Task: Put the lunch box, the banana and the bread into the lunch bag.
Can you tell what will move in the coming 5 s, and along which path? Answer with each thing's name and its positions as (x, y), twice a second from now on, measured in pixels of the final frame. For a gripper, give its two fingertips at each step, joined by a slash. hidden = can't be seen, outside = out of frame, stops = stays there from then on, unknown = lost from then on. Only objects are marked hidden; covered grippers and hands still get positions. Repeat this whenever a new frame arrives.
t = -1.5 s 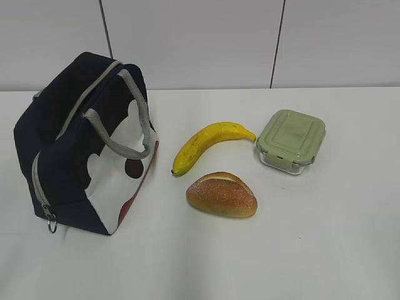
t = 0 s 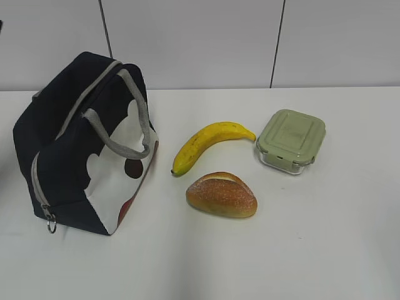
navy and white lunch bag: (86, 144) (86, 144) (86, 144) (86, 144) (87, 143) (94, 140) (99, 138) stops
robot's left gripper: outside (49, 67)/(68, 64) (60, 79)/(72, 77) (63, 84)/(74, 82) (71, 87)/(72, 87) (86, 80)/(86, 80) (92, 76)/(92, 76) (94, 80)/(94, 80) stops
robot's right gripper: outside outside outside outside outside outside outside outside outside (360, 143)/(399, 163) (316, 120)/(349, 135)

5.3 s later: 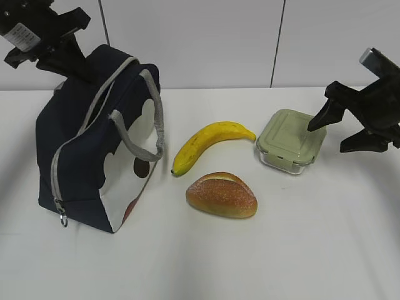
glass lunch box with green lid: (291, 141) (291, 141) (291, 141) (291, 141) (291, 141) (291, 141) (287, 140) (286, 139) (284, 140) (283, 140) (281, 135)
robot's right gripper: (312, 131)/(340, 148) (307, 131)/(328, 149) (311, 131)/(330, 148) (311, 134)/(325, 153) (309, 132)/(323, 151) (306, 136)/(318, 156) (296, 137)/(307, 154) (297, 138)/(306, 152) (297, 138)/(306, 152) (295, 137)/(303, 151) (294, 135)/(301, 149)

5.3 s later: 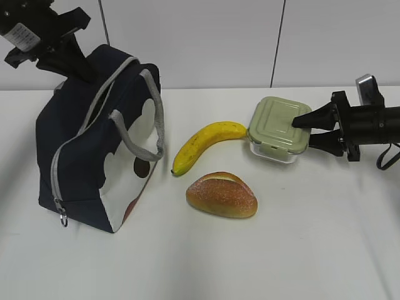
navy and white lunch bag: (99, 139) (108, 135) (110, 134) (112, 133) (113, 133) (115, 133) (117, 133) (116, 133) (116, 134) (115, 134) (113, 133)
glass lunch box with green lid: (279, 129) (276, 83) (205, 51) (166, 58) (159, 94) (144, 99) (137, 107) (131, 120) hidden hidden hidden
robot's left gripper: (94, 80)/(94, 80) (102, 74)/(102, 74) (103, 72)/(103, 72) (103, 72)/(103, 72) (103, 72)/(103, 72) (103, 72)/(103, 72) (105, 71)/(105, 71) (105, 71)/(105, 71) (103, 72)/(103, 72) stops
robot's right gripper: (294, 127)/(300, 141) (292, 76)/(300, 92) (225, 20)/(236, 40) (171, 42)/(188, 61) (188, 80)/(208, 91) (162, 80)/(184, 90) (141, 96)/(163, 106) (125, 118)/(147, 127) (113, 144)/(136, 151) (126, 107)/(153, 114) (154, 24)/(182, 30)

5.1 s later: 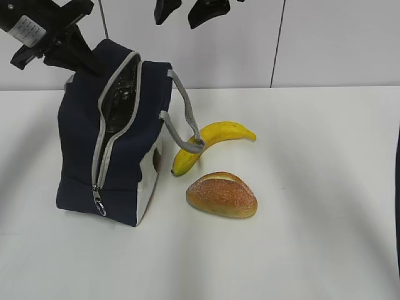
yellow banana: (209, 143) (209, 143) (209, 143) (209, 143) (209, 143) (209, 143) (209, 143) (208, 140) (222, 123) (210, 75) (191, 28)
robot's right gripper: (168, 19)/(196, 22) (219, 72)/(246, 65) (258, 102)/(285, 97) (239, 102)/(265, 109) (209, 114)/(230, 128) (194, 125)/(212, 141) (192, 132)/(209, 148) (193, 133)/(206, 144) (207, 117)/(220, 126) (227, 87)/(243, 90) (183, 11)/(200, 20)

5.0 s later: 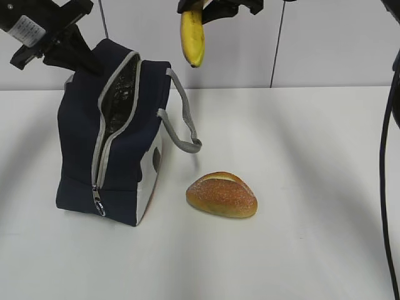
yellow banana: (194, 26) (150, 53) (118, 78) (123, 97) (125, 116) hidden hidden hidden hidden hidden hidden
brown bread roll: (222, 195) (222, 195) (222, 195) (222, 195) (222, 195) (222, 195) (222, 195) (221, 193) (220, 194) (227, 193) (239, 153)
robot's left gripper: (101, 73)/(101, 73) (91, 71)/(91, 71) stops
robot's right gripper: (187, 12)/(203, 20) (135, 9)/(153, 21) (109, 71)/(129, 80) (104, 76)/(138, 90) (120, 46)/(157, 56) (195, 97)/(229, 89) (233, 187)/(256, 164) (225, 200)/(238, 172) (219, 200)/(228, 181) (227, 202)/(234, 185) (257, 160)/(267, 142)

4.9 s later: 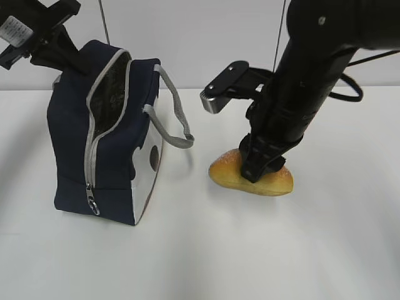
navy and white lunch bag: (105, 133) (105, 133) (106, 133) (107, 133) (108, 133) (109, 133) (109, 133) (108, 133) (109, 130) (126, 114) (160, 104)
yellow banana: hidden hidden hidden hidden hidden (135, 126) (133, 125) (131, 124) (131, 122) (138, 108) (163, 105)
brown bread roll: (251, 173) (201, 89) (146, 53) (128, 69) (123, 95) (118, 121) (117, 128) (119, 128) (123, 127) (143, 120) (174, 113)
robot's left gripper: (88, 73)/(88, 73) (89, 72)/(89, 72) (90, 71)/(90, 71) (90, 71)/(90, 71) (90, 71)/(90, 71) (90, 71)/(90, 71) (90, 71)/(90, 71) (90, 71)/(90, 71) (90, 71)/(90, 71) (107, 60)/(107, 60) (142, 54)/(142, 54)
robot's right gripper: (252, 174)/(261, 156) (213, 87)/(231, 76) (142, 40)/(165, 47) (116, 60)/(137, 69) (137, 104)/(157, 105) (116, 105)/(150, 102) (145, 80)/(176, 74) (155, 82)/(177, 85) (156, 98)/(163, 99) (177, 80)/(178, 80) (204, 63)/(205, 63)

